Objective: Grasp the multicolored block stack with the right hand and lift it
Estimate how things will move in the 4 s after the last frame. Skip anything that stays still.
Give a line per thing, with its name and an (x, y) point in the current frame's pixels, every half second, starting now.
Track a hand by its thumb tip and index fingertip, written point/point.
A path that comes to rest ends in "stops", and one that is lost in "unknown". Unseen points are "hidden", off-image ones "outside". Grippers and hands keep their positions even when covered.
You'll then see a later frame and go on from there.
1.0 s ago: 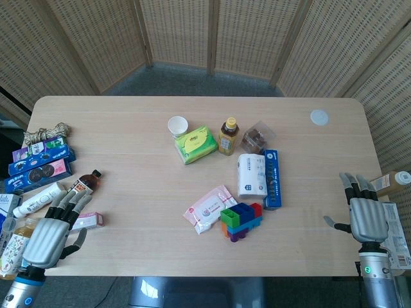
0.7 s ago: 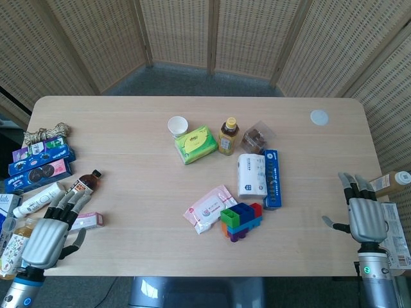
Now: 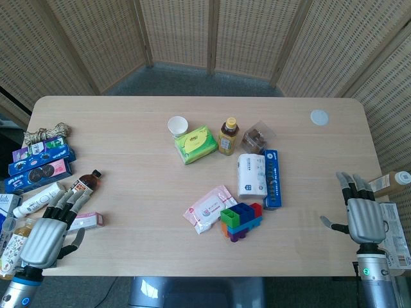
multicolored block stack: (241, 221) (241, 221) (241, 221) (241, 221) (241, 222) (243, 221) (250, 210) (258, 195) (261, 189)
left robot hand: (83, 228)/(89, 196) (85, 227)/(91, 195) (78, 227)/(82, 194) (74, 227)/(77, 194) (70, 227)/(73, 194) (69, 227)/(72, 194) (69, 228)/(72, 195) (64, 239)/(69, 197) (57, 253)/(66, 199)
right robot hand: (320, 216)/(337, 173) (286, 238)/(288, 193) (255, 246)/(248, 201) (245, 243)/(236, 201) (240, 240)/(229, 201) (241, 238)/(228, 200) (247, 227)/(239, 191) (254, 212)/(250, 173) (257, 206)/(253, 166)

